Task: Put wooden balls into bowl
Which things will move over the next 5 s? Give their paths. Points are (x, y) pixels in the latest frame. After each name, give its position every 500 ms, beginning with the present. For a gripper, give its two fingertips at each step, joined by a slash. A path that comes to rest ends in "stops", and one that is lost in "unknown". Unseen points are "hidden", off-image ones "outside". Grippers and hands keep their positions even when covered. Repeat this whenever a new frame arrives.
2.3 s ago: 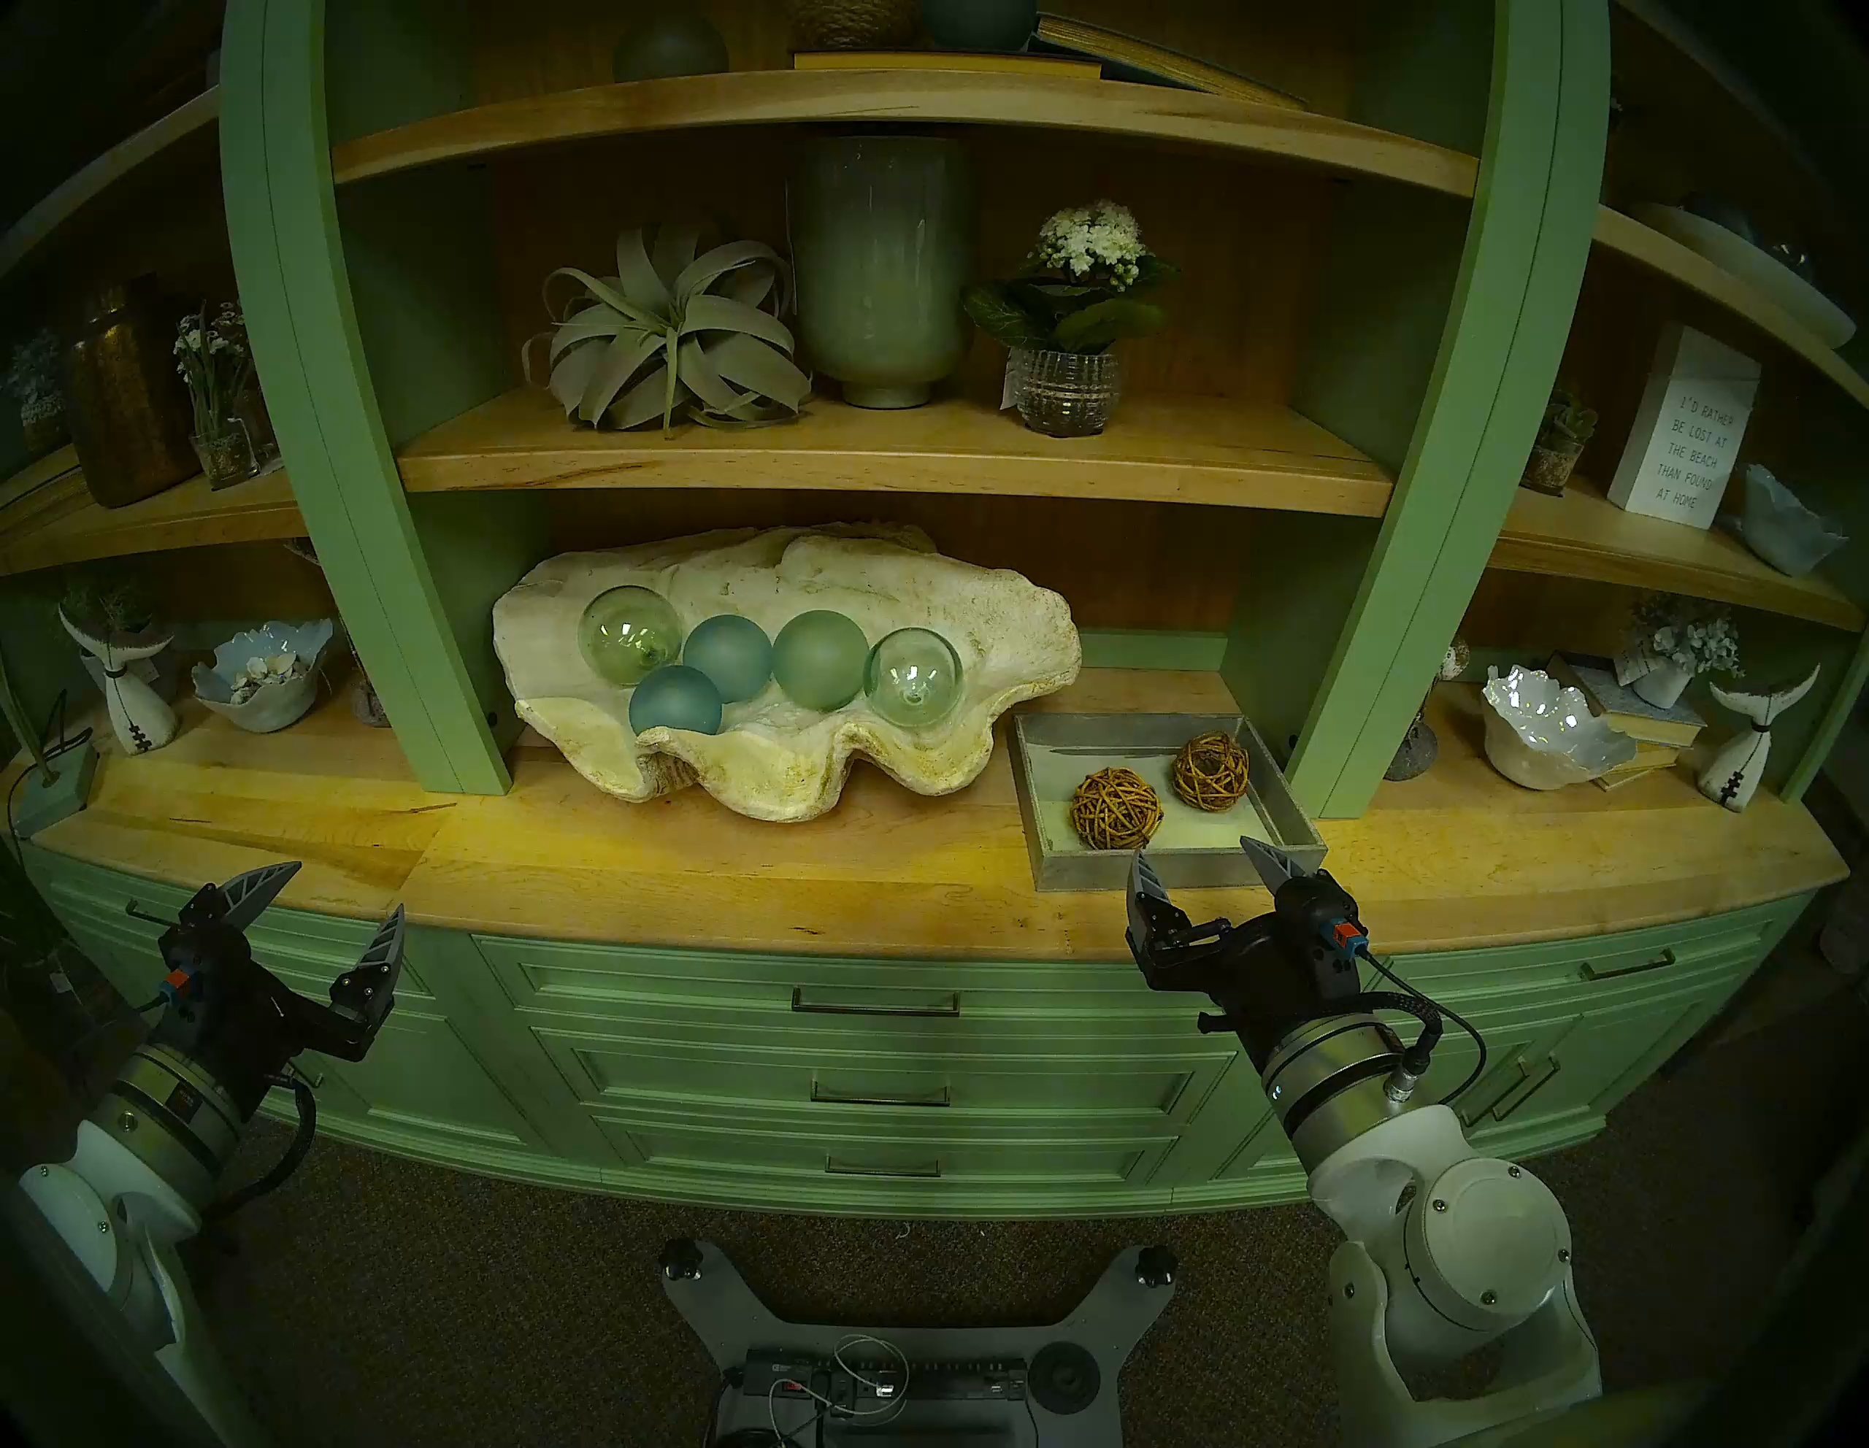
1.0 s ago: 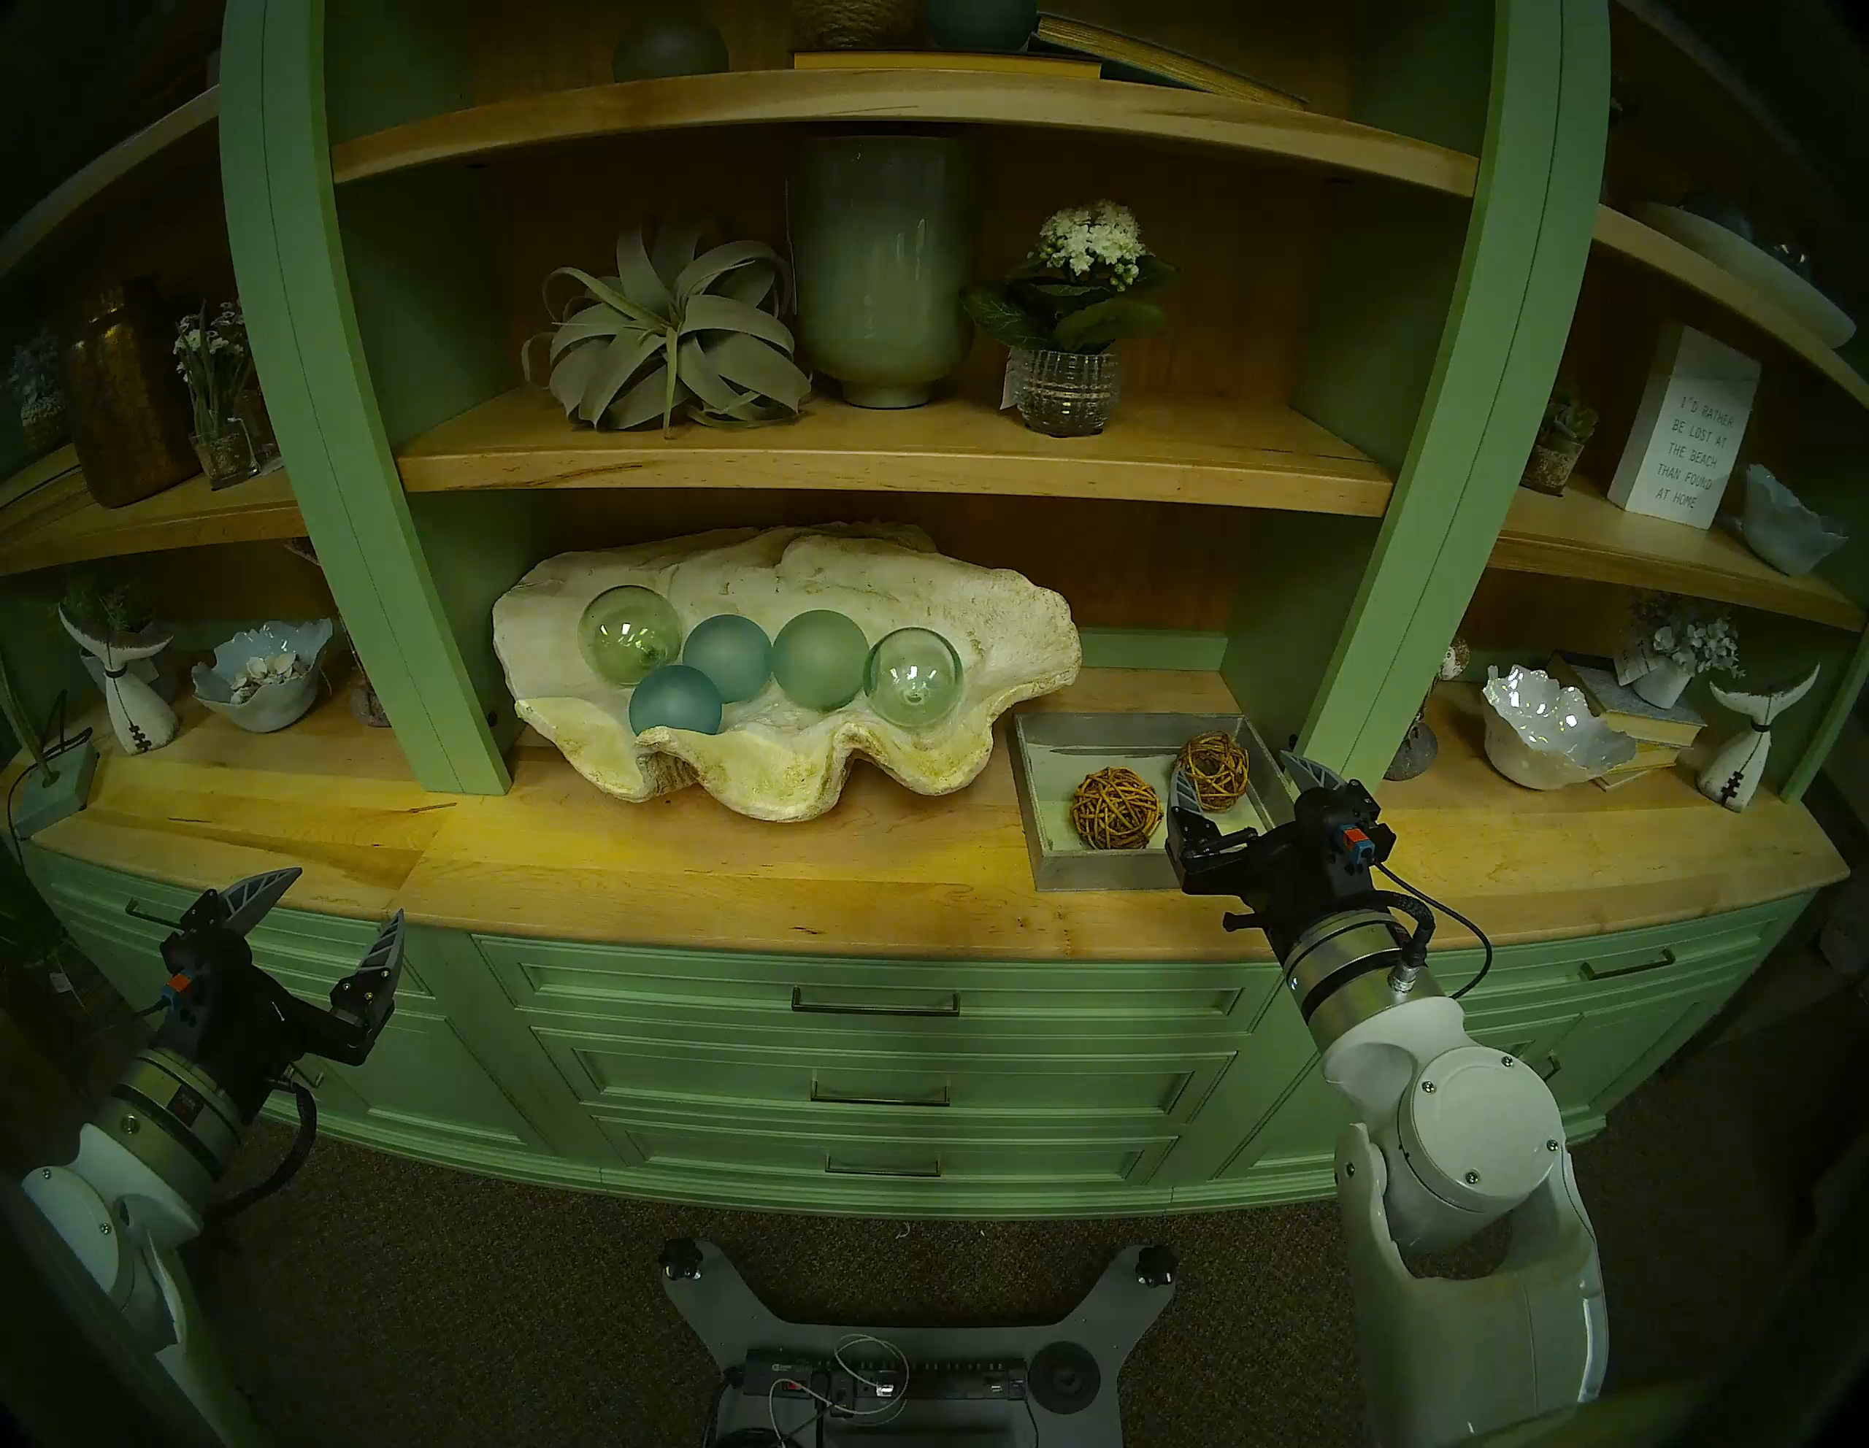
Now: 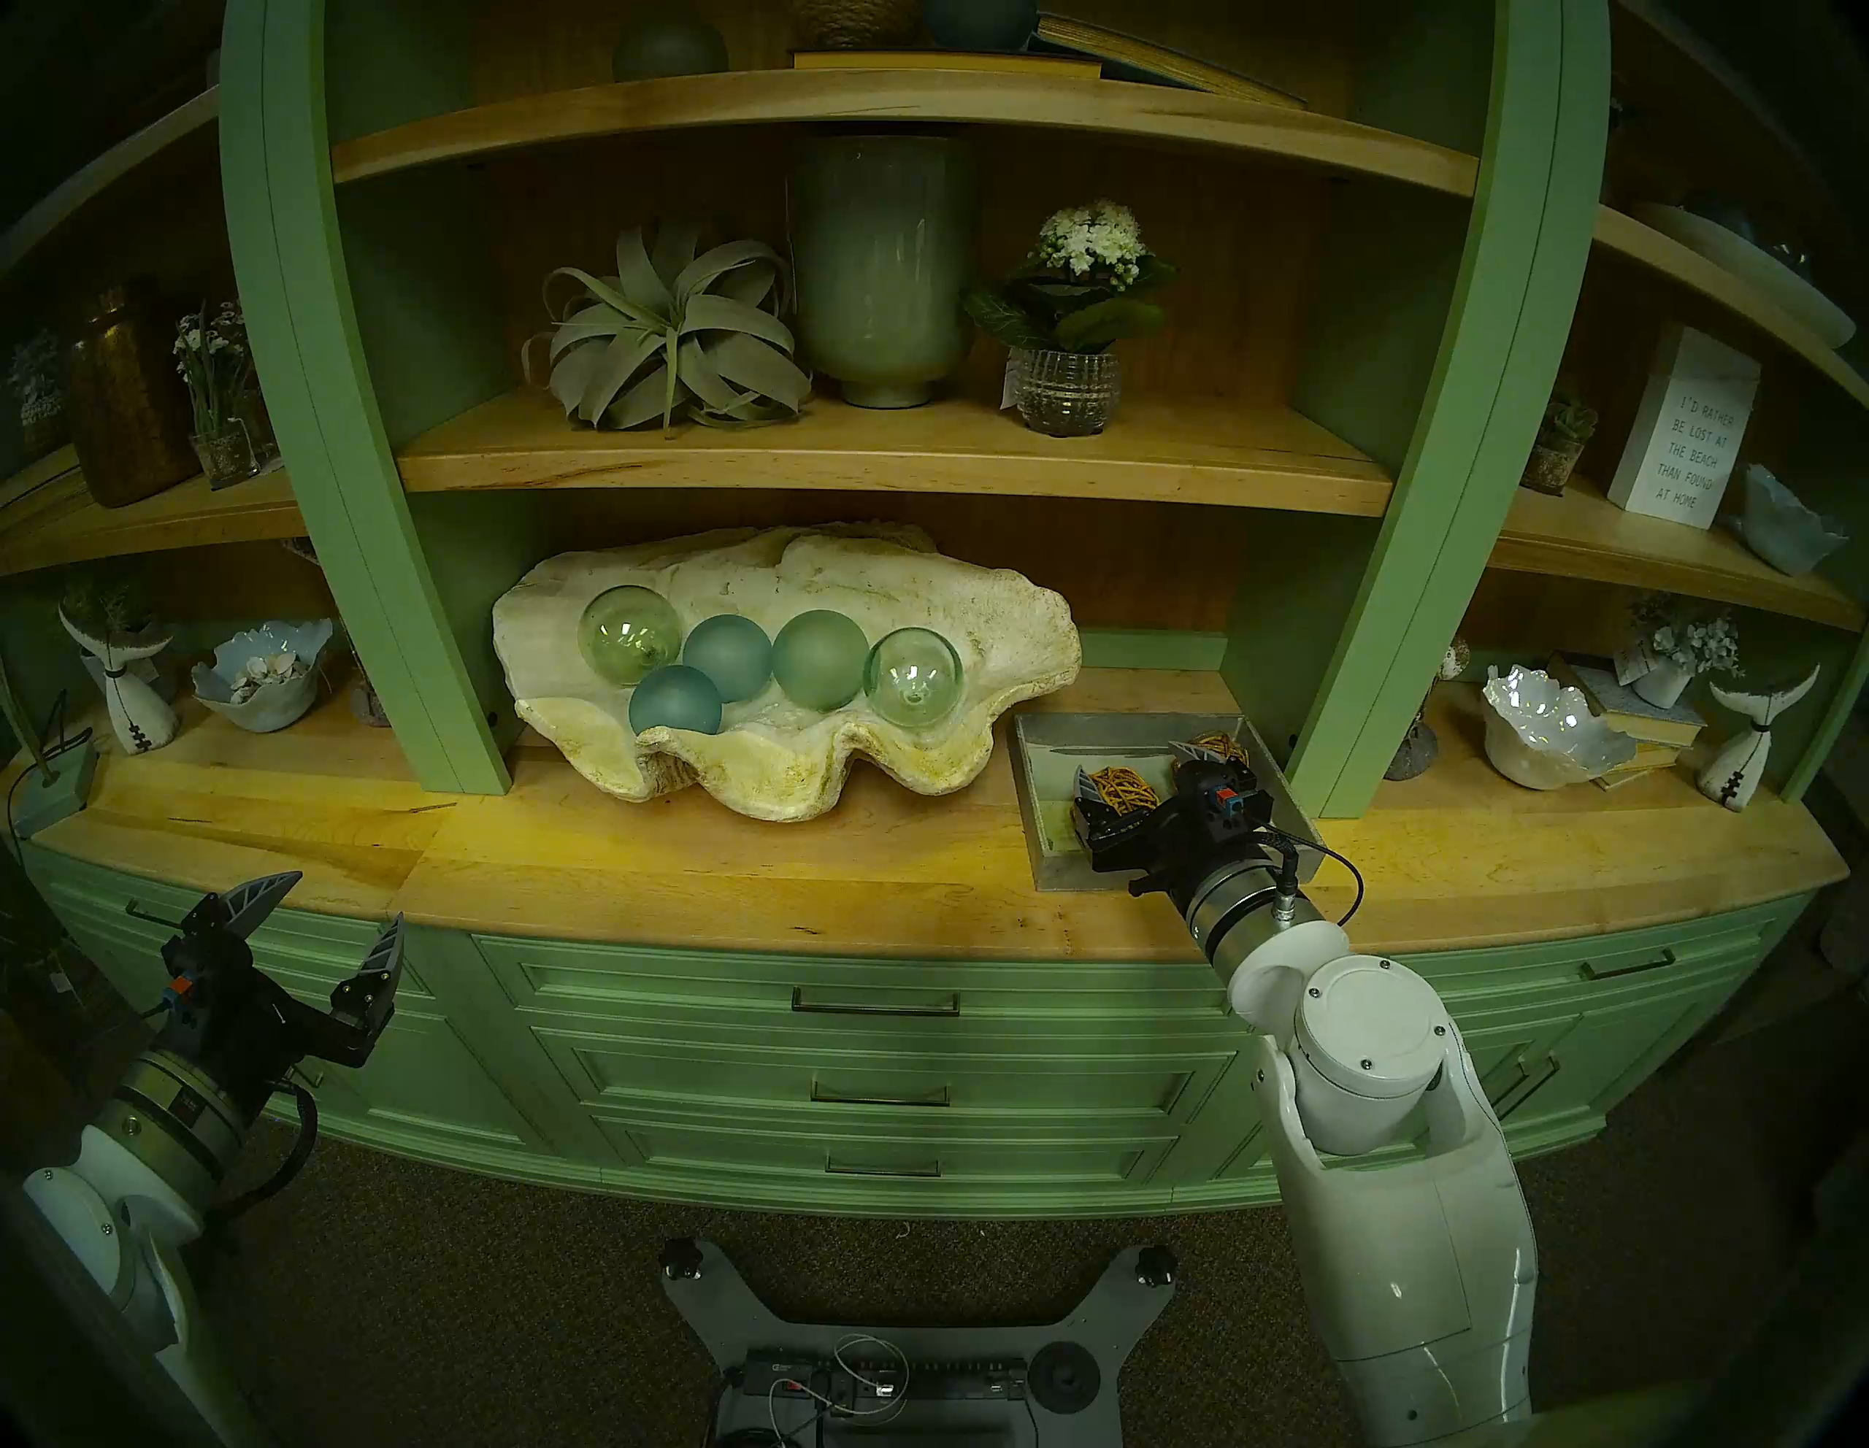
brown wicker ball: (1116, 809) (1116, 809) (1113, 804) (1110, 796) (1110, 794) (1109, 795) (1104, 796) (1109, 790) (1136, 764) (1168, 714) (1147, 669)
robot's right gripper: (1189, 776)/(1102, 800) (1169, 785)/(1087, 807) (1150, 779)/(1071, 799) (1139, 755)/(1060, 767) (1148, 749)/(1067, 753) (1156, 787)/(1073, 793) (1151, 806)/(1068, 812) (1142, 807)/(1095, 810) (1181, 778)/(1130, 784) (1213, 739)/(1157, 747) (1197, 692)/(1140, 702)

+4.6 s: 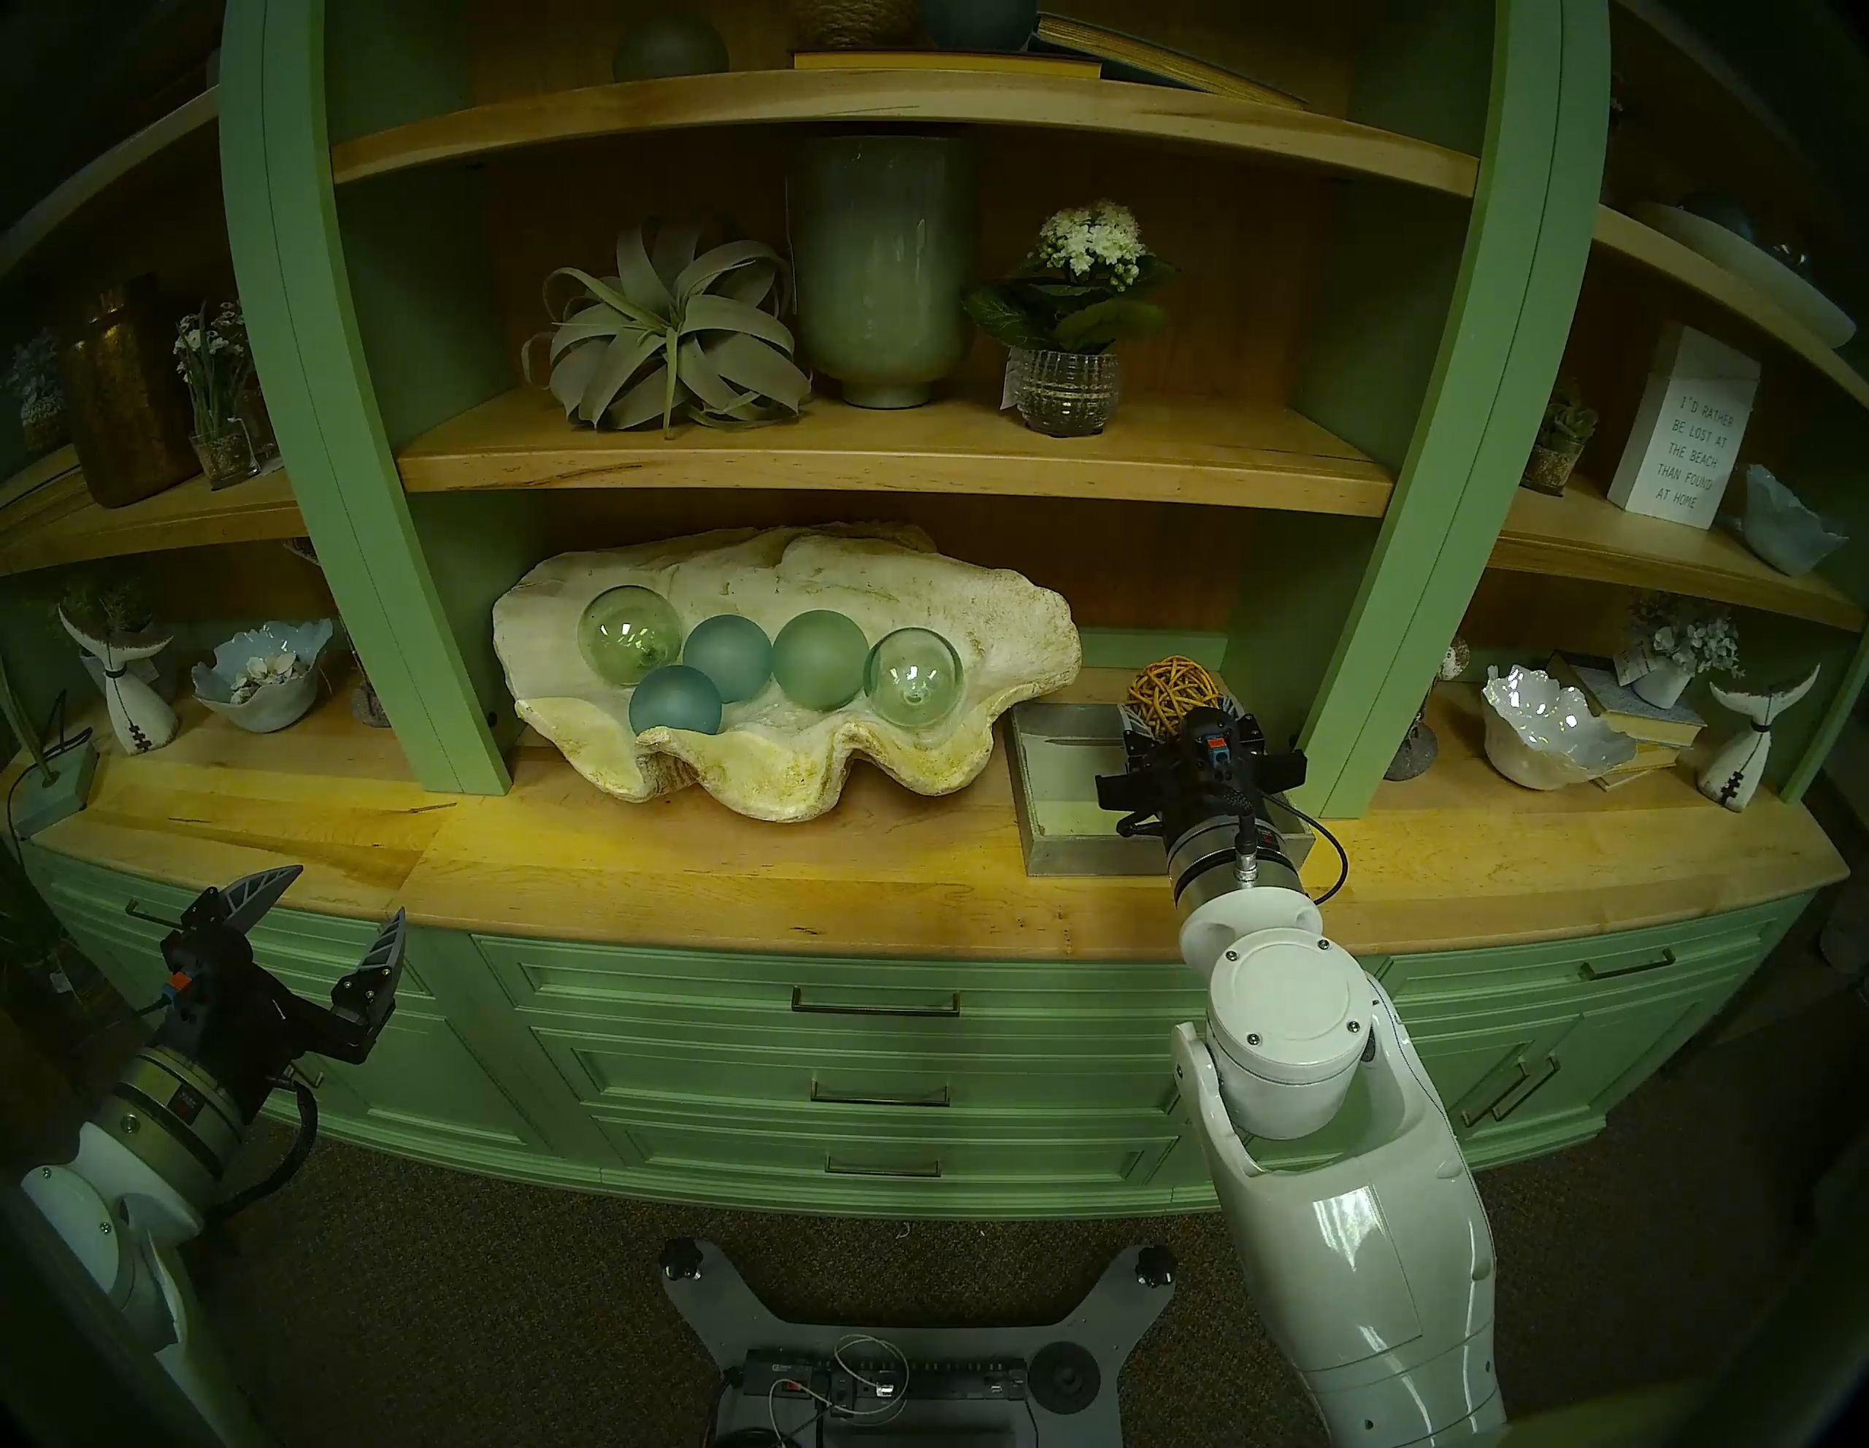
brown wicker ball: (1174, 704) (1140, 660) (1103, 625) (1066, 593) (1031, 613) (1019, 610) (1023, 625) (1006, 637) stops
robot's right gripper: (1211, 728)/(1155, 736) (1188, 687)/(1131, 698) (1140, 670)/(1088, 687) (1109, 619)/(1058, 638) (1073, 630)/(1027, 649) (1060, 626)/(1016, 647) (1060, 644)/(1015, 665) (1080, 639)/(1011, 671) (1103, 619)/(1023, 653) (1196, 640)/(1110, 664) (1268, 739)/(1180, 752)

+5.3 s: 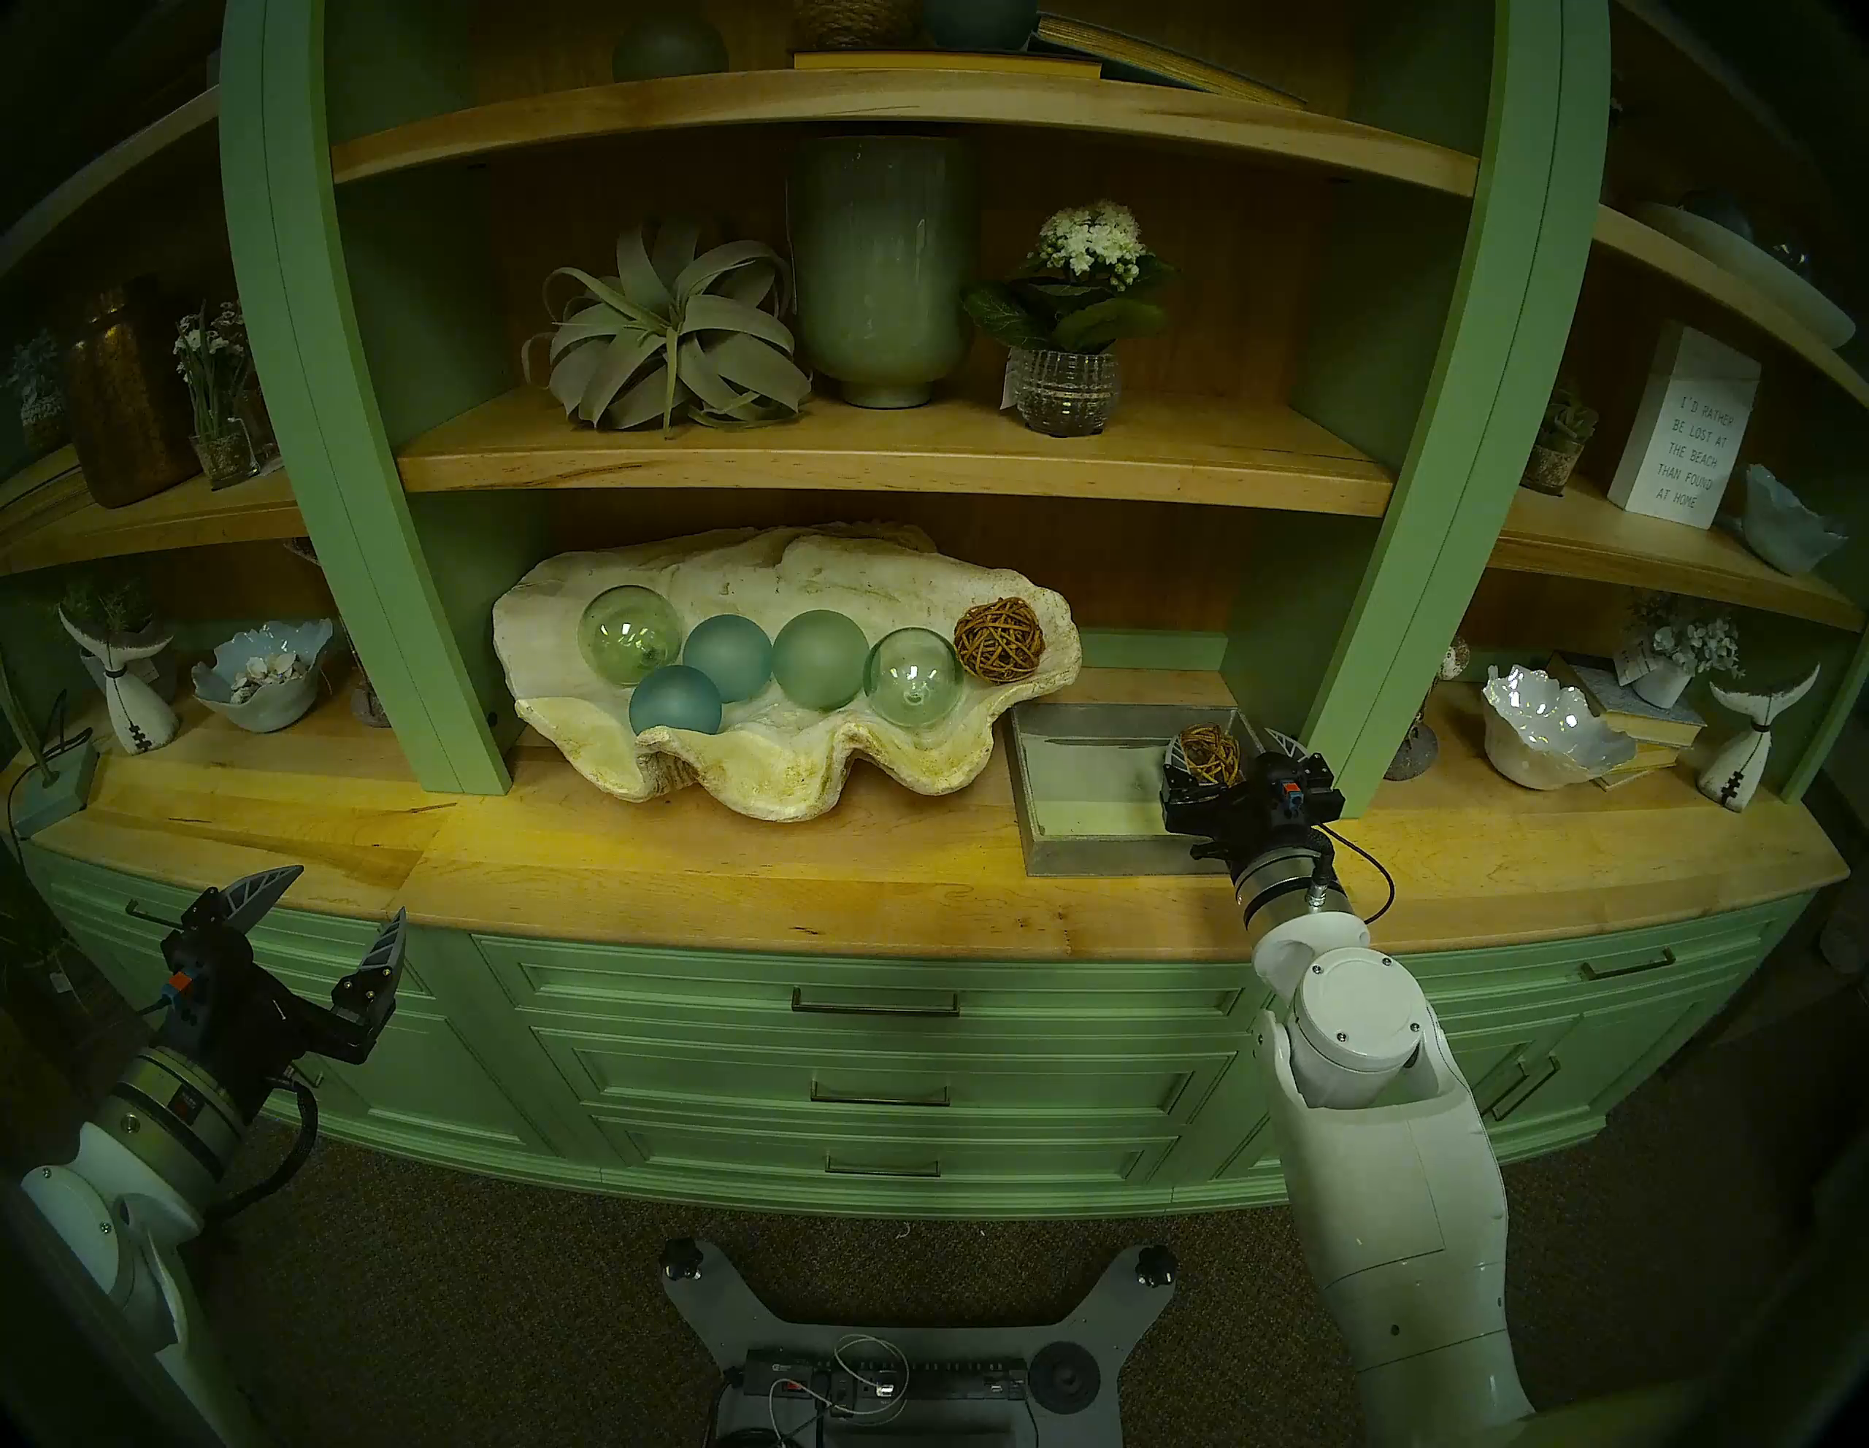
brown wicker ball: (1203, 762) (1203, 762) (1203, 762) (1203, 762) (1203, 762) (1203, 762) (1200, 760) (1196, 755) (1189, 734) (1177, 692) (1117, 685)
robot's right gripper: (1276, 763)/(1191, 769) (1273, 743)/(1192, 740) (1248, 737)/(1169, 736) (1256, 745)/(1176, 744) (1256, 763)/(1177, 758) (1256, 762)/(1179, 755) (1240, 769)/(1164, 761) (1222, 763)/(1175, 758) (1228, 741)/(1184, 739) (1205, 700)/(1158, 704) (1163, 678)/(1111, 688)

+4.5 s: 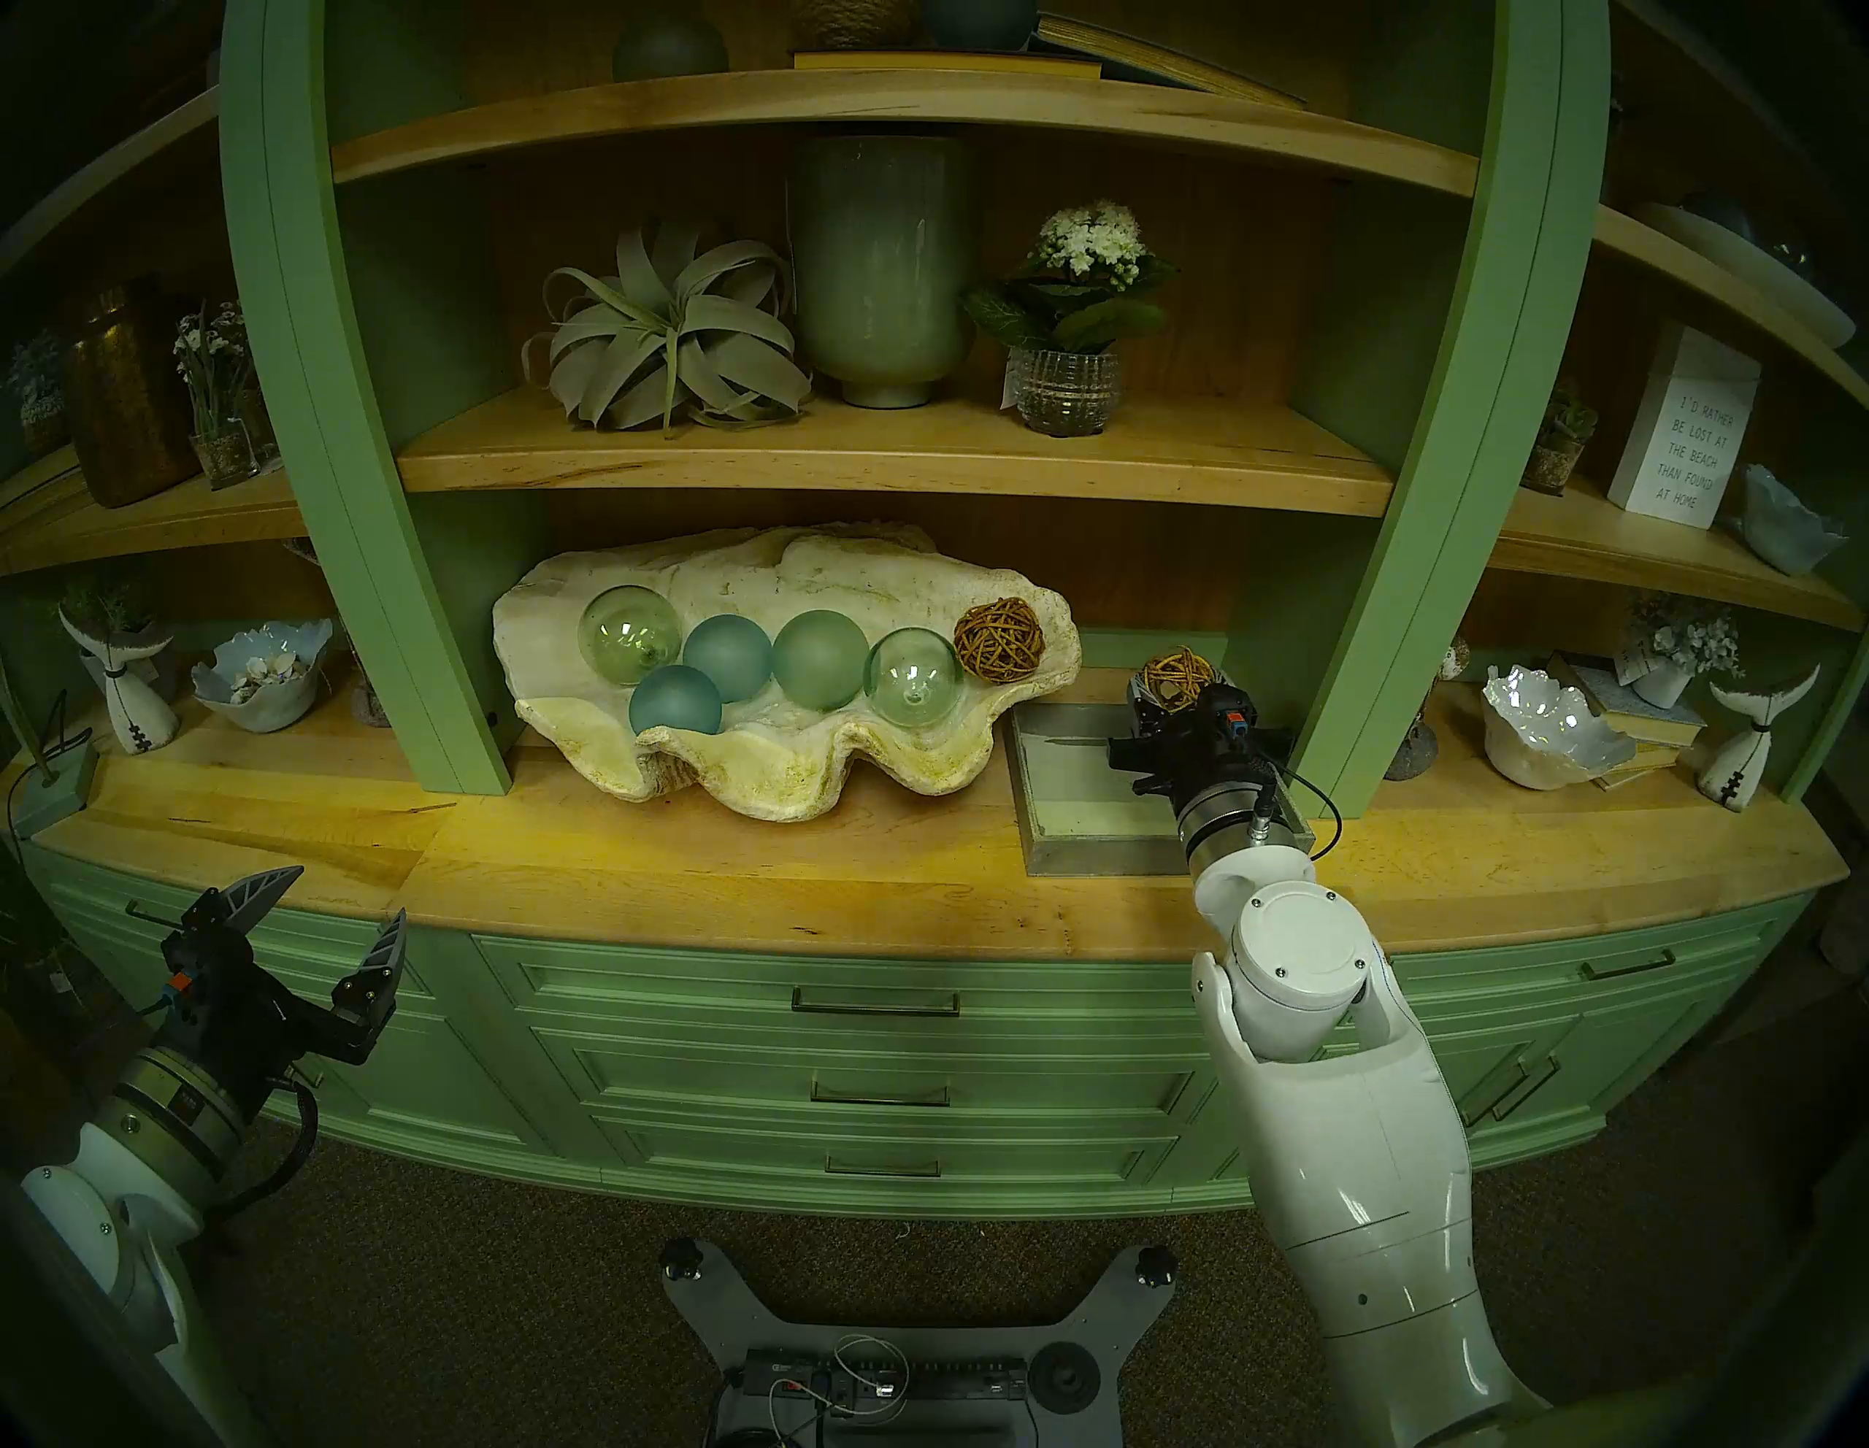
brown wicker ball: (1177, 692) (1117, 685) (1057, 679) (1011, 680) (969, 684) (945, 692) (937, 709) (937, 724) stops
robot's right gripper: (1205, 700)/(1158, 704) (1163, 678)/(1111, 688) (1084, 693)/(1033, 710) (1021, 680)/(972, 699) (977, 684)/(930, 704) (979, 705)/(934, 723) (968, 721)/(920, 741) (977, 711)/(920, 734) (991, 675)/(907, 708) (1065, 625)/(973, 650) (1173, 682)/(1078, 693)

